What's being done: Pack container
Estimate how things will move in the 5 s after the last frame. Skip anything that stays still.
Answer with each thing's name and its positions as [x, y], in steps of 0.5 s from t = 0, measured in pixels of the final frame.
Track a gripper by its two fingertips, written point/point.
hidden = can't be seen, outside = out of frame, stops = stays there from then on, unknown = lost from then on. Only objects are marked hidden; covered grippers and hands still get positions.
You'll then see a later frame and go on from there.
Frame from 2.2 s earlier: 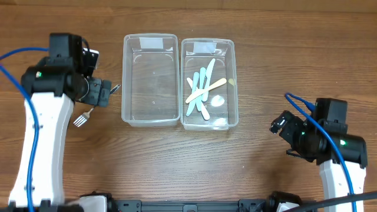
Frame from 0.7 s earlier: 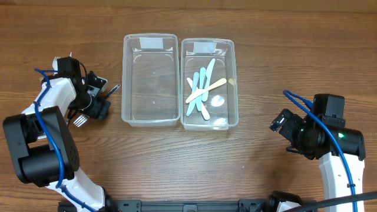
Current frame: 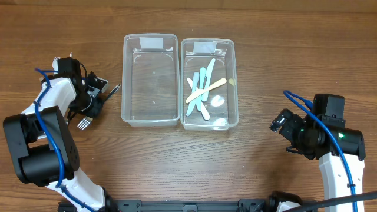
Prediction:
metal fork: [98, 108] [99, 108] [99, 107] [96, 100] [95, 98] [94, 98] [95, 101] [91, 100] stops
robot's left gripper: [95, 112]/[97, 113] [96, 112]/[96, 112] [96, 112]/[96, 112] [92, 103]/[92, 103] [90, 100]/[90, 100] [89, 99]/[89, 99] [94, 109]/[94, 109] [85, 108]/[97, 111] [67, 98]/[86, 102] [61, 105]/[76, 107] [67, 108]/[80, 110]

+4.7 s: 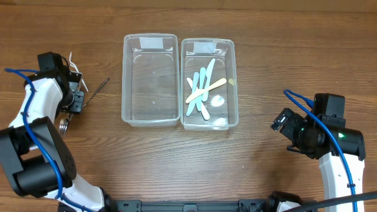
metal fork: [90, 100] [90, 100] [90, 100] [88, 99] [86, 98] hidden hidden hidden [160, 86] stops
robot's left gripper: [63, 107]/[78, 109] [67, 108]/[80, 110] [71, 110]/[83, 112] [76, 113]/[81, 114] [79, 113]/[79, 113] [85, 98]/[85, 98] [121, 83]/[121, 83] [147, 94]/[151, 94] [121, 73]/[144, 74] [54, 110]/[86, 99] [48, 128]/[76, 115]

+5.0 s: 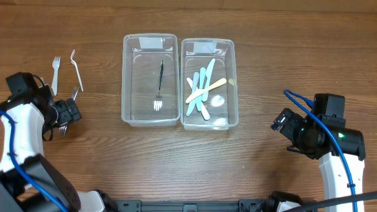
metal fork: [69, 111] [69, 111] [69, 111] [70, 118] [70, 119] [70, 119] [70, 119] [69, 119] [70, 120] [77, 108] hidden
robot's left gripper: [48, 128]/[76, 115] [54, 126]/[82, 117] [63, 121]/[77, 118] [68, 119]/[72, 118] [68, 119]/[74, 118] [67, 127]/[82, 122] [69, 132]/[82, 126] [72, 137]/[81, 133] [74, 136]/[79, 134] [83, 133]/[88, 131] [93, 78]/[100, 78]

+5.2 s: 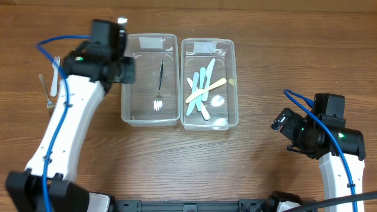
white plastic fork: hidden [77, 70] [77, 70] [77, 70] [77, 70] [77, 70] [77, 70] [78, 70] [78, 73] [98, 70] [141, 75]
robot's left gripper: [117, 71]/[123, 71] [149, 87]/[155, 88] [129, 53]/[159, 58] [45, 55]/[77, 43] [61, 73]/[85, 61] [63, 66]/[86, 55] [67, 67]/[87, 57] [75, 63]/[80, 61] [78, 64]/[79, 64] [88, 45]/[88, 45] [149, 60]/[149, 60]

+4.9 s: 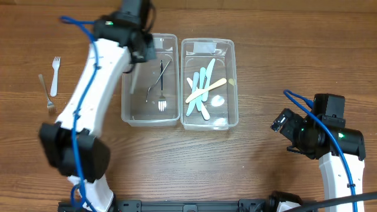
white plastic fork: [137, 71] [156, 94] [159, 97] stops
robot's left gripper: [139, 54]/[139, 54] [155, 80]/[162, 79] [114, 53]/[139, 47] [11, 67]/[44, 51] [31, 76]/[59, 65] [40, 72]/[67, 66] [43, 60]/[69, 56] [53, 65]/[74, 61] [59, 67]/[70, 65] [61, 66]/[66, 66] [62, 66]/[67, 66]

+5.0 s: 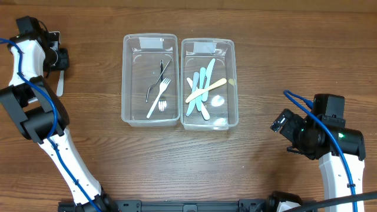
pale blue plastic fork: [61, 76] [64, 64] [114, 66] [154, 87] [153, 99] stops
robot's left gripper: [62, 66]/[67, 66] [62, 56]/[68, 55] [115, 47]/[121, 48] [156, 74]/[161, 74] [144, 74]/[165, 75] [25, 73]/[64, 56] [20, 114]/[47, 93] [32, 114]/[57, 98] [30, 103]/[55, 90] [36, 105]/[58, 94] [45, 102]/[51, 99]

